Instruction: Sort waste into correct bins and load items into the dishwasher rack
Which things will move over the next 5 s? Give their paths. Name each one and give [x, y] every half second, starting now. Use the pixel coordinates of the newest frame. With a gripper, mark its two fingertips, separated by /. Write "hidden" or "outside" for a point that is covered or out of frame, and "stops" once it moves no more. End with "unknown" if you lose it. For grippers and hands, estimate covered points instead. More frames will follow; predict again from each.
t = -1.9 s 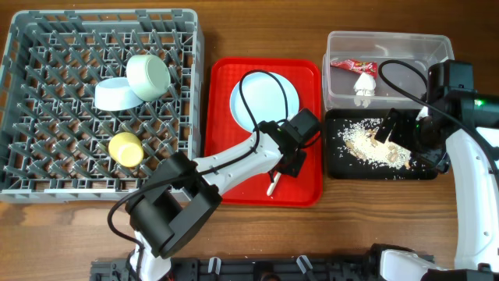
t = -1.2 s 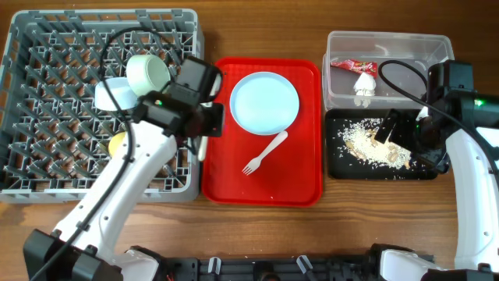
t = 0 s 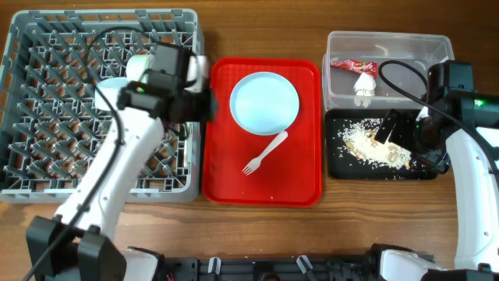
white plastic fork: [265, 153] [265, 153] [266, 154] [267, 159] [254, 155] [209, 133] [182, 121] stops
light blue plate: [264, 103] [264, 103] [264, 103] [264, 103] [264, 103] [264, 103] [264, 103] [264, 103] [264, 103] [249, 119] [253, 95]
robot's left gripper: [201, 107]/[217, 107] [254, 145]/[274, 154] [255, 152]/[270, 159] [271, 162]/[271, 162] [264, 148]/[264, 148] [186, 109]/[186, 109] [169, 115]/[190, 114] [241, 108]/[264, 116] [268, 127]/[284, 136] [280, 140]/[280, 140] [278, 111]/[278, 111]

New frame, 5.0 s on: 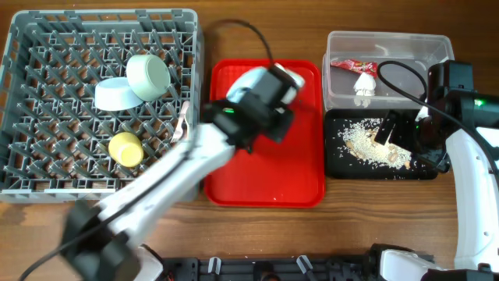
light blue plate: [253, 95] [189, 69] [188, 76] [187, 83] [186, 87] stops
robot's left gripper: [278, 111]/[278, 111] [201, 64]/[201, 64] [174, 74]/[200, 68] [123, 130]/[161, 112] [115, 161]/[156, 146] [112, 175]/[154, 161] [112, 175]/[154, 161] [113, 176]/[155, 162] [113, 176]/[155, 162] [113, 176]/[155, 162] [118, 163]/[160, 154]
robot's right gripper: [381, 140]/[423, 159] [381, 140]/[423, 159] [380, 140]/[422, 159] [328, 107]/[367, 108] [350, 133]/[393, 135] [363, 152]/[408, 156] [377, 155]/[425, 156] [357, 138]/[400, 133] [338, 149]/[378, 139] stops

